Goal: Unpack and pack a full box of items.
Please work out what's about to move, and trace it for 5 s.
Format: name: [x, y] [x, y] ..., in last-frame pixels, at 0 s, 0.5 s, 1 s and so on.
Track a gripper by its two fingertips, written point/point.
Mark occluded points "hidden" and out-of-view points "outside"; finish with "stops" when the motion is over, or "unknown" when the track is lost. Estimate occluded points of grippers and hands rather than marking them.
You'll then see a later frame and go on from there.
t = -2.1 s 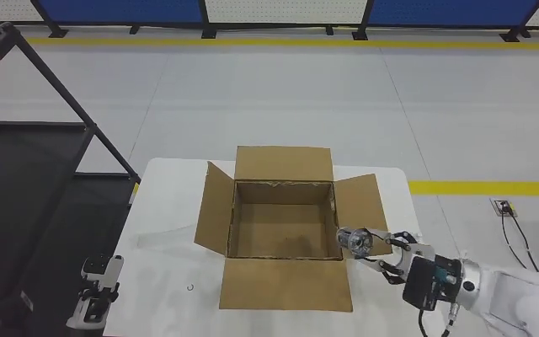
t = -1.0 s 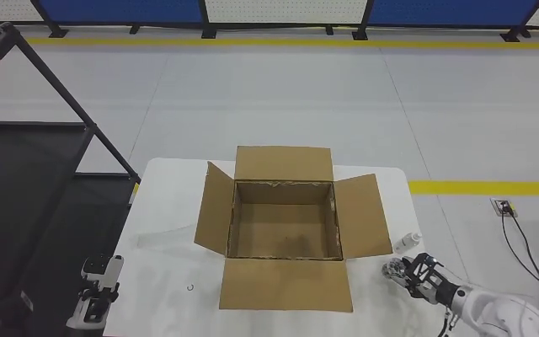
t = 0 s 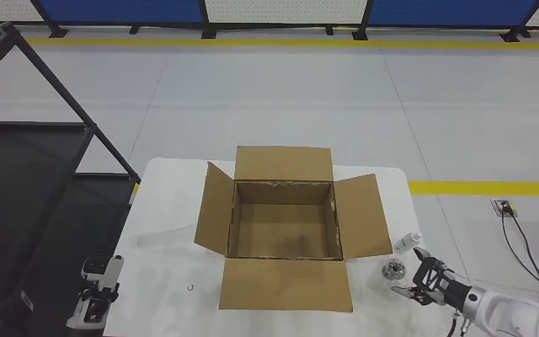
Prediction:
round metal part with holes: [393, 270] [395, 268] [396, 265] [419, 233] [327, 202] [308, 211] [290, 219] [279, 225] [279, 228] stops
robot's right gripper: [392, 293]/[417, 248] [385, 291]/[409, 253] [390, 271]/[399, 257] [413, 242]/[425, 223] [320, 212]/[326, 191] [261, 224]/[263, 204] [257, 224]/[260, 206] [268, 233]/[272, 217] [267, 241]/[278, 205] [266, 235]/[276, 189] [308, 246]/[328, 190]

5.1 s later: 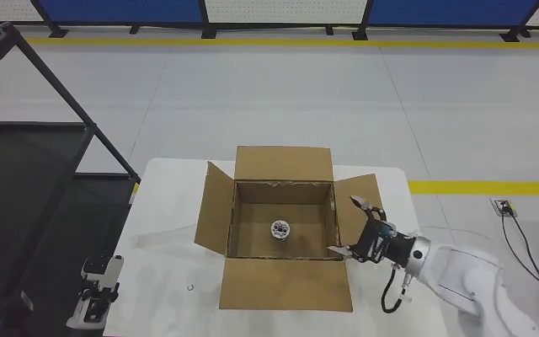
cardboard box: [286, 225] [286, 225] [286, 225] [286, 225] [286, 225] [284, 225] [272, 224] [269, 224] [266, 224] stops
round metal part with holes: [280, 230] [280, 230] [280, 230] [280, 230] [280, 230] [280, 230] [275, 228] [271, 228] [268, 227] stops
robot's left gripper: [101, 258]/[118, 260] [101, 258]/[118, 260] [101, 258]/[118, 260] [100, 257]/[115, 259] [97, 260]/[113, 258] [96, 263]/[111, 261] [96, 264]/[112, 261] [105, 259]/[122, 254] [110, 249]/[129, 242] [105, 249]/[123, 242] [100, 251]/[118, 245]
robot's right gripper: [327, 252]/[352, 195] [388, 298]/[410, 241] [378, 296]/[395, 243] [373, 289]/[389, 237] [353, 300]/[367, 245] [339, 310]/[348, 252] [327, 306]/[336, 248] [321, 303]/[329, 246] [324, 289]/[334, 235] [337, 277]/[347, 230] [334, 271]/[342, 236]

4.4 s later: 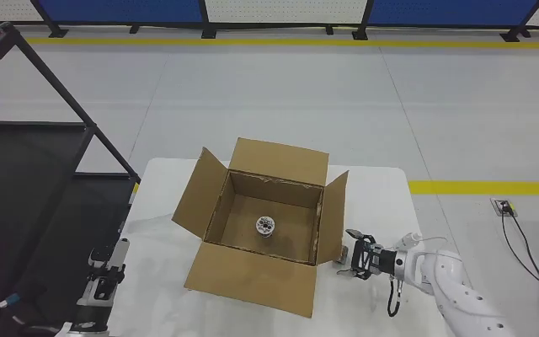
smooth metal cylinder: [341, 254] [343, 252] [351, 235] [363, 213] hidden hidden hidden hidden hidden hidden hidden
robot's left gripper: [106, 249]/[124, 242] [101, 251]/[119, 244] [96, 254]/[114, 249] [77, 266]/[87, 266] [36, 292]/[35, 293] [15, 302]/[6, 306] [15, 302]/[6, 306] [15, 302]/[6, 306] [15, 302]/[6, 306] [15, 302]/[6, 306] [20, 294]/[11, 300]
robot's right gripper: [338, 278]/[348, 230] [335, 274]/[343, 233] [338, 249]/[343, 234] [360, 209]/[374, 190] [278, 234]/[285, 212] [260, 215]/[264, 197] [260, 216]/[264, 197] [260, 216]/[264, 197] [270, 221]/[274, 203] [277, 226]/[281, 210] [279, 235]/[282, 220]

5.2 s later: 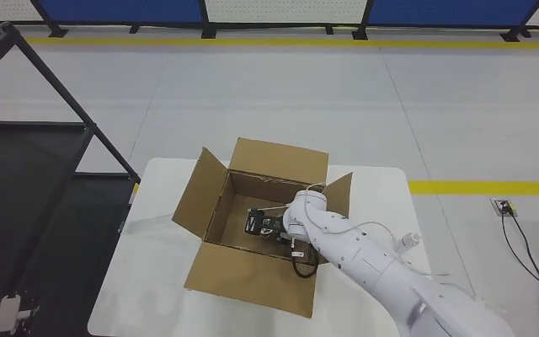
small white bottle: [407, 243] [407, 243] hidden hidden hidden hidden [405, 236] [379, 199] [297, 180] hidden hidden
robot's left gripper: [19, 293]/[9, 300] [24, 292]/[16, 299] [33, 289]/[28, 296] [46, 287]/[45, 294] [65, 284]/[71, 292] [69, 284]/[79, 292] [73, 285]/[86, 292] [56, 286]/[61, 293] [6, 294]/outside stops
robot's right gripper: [280, 238]/[283, 223] [277, 246]/[285, 212] [267, 245]/[275, 201] [276, 227]/[300, 179] [388, 236]/[443, 215] [389, 249]/[433, 234] [395, 238]/[407, 233] [389, 197]/[400, 191] [283, 175]/[290, 165] [231, 198]/[235, 188] [239, 207]/[243, 198]

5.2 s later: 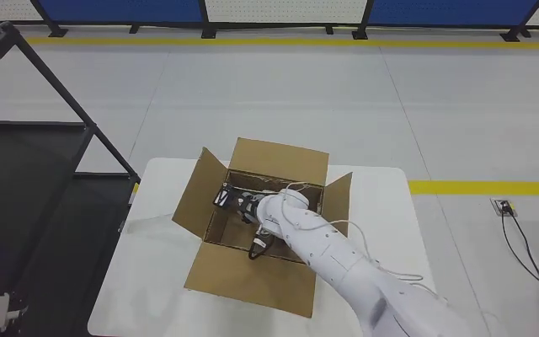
cardboard box: [264, 223] [264, 223] [264, 223] [264, 223] [264, 223] [264, 223] [265, 223] [272, 221] [279, 220] stops
smooth metal cylinder: hidden hidden [284, 233] [284, 233] [284, 233] [284, 233] [284, 232] [289, 229] [294, 227] stops
robot's left gripper: [6, 295]/outside [6, 295]/outside [6, 295]/outside [18, 291]/[14, 295] [99, 289]/[117, 310] [127, 286]/[146, 300] [185, 267]/[216, 281] [208, 273]/[242, 294] [197, 276]/[228, 298] [181, 251]/[213, 265] [212, 241]/[250, 262]
robot's right gripper: [241, 210]/[245, 202] [235, 223]/[253, 192] [228, 209]/[251, 171] [221, 209]/[244, 165] [258, 241]/[289, 184] [267, 235]/[304, 181] [307, 243]/[355, 196] [323, 241]/[372, 199] [335, 231]/[377, 195] [347, 217]/[377, 188] [335, 227]/[347, 190]

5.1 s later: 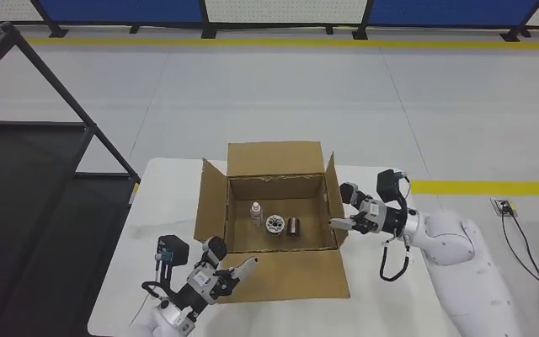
robot's left gripper: [218, 240]/[256, 262] [179, 239]/[214, 258] [165, 238]/[192, 246] [210, 229]/[240, 240] [234, 222]/[266, 228] [235, 228]/[268, 237] [241, 229]/[274, 236] [244, 235]/[278, 238] [233, 226]/[265, 231] [191, 270]/[219, 275] [220, 302]/[238, 321]
robot's right gripper: [330, 226]/[340, 189] [318, 220]/[326, 185] [309, 212]/[318, 186] [302, 205]/[311, 190] [299, 207]/[308, 191] [299, 209]/[308, 191] [294, 210]/[306, 192] [292, 216]/[307, 196] [307, 199]/[319, 182] [320, 208]/[334, 198] [312, 222]/[324, 206]

